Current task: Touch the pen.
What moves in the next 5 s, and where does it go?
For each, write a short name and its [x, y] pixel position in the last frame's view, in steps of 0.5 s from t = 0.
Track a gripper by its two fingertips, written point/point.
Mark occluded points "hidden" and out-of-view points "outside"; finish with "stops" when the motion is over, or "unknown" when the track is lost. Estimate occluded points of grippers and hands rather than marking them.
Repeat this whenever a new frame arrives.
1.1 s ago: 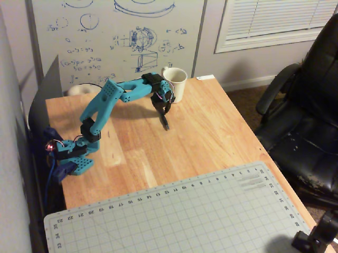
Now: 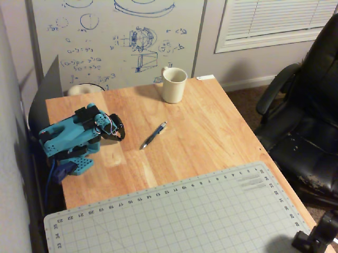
black robot gripper: [119, 140]/[121, 140] [119, 140]/[121, 140] [119, 140]/[121, 140] [119, 140]/[121, 140] [120, 139]/[122, 138] [126, 132]/[129, 131] [141, 119]/[143, 118] [151, 122]/[153, 122] [154, 134]/[157, 134] [153, 137]/[156, 136] [153, 138]/[156, 137]

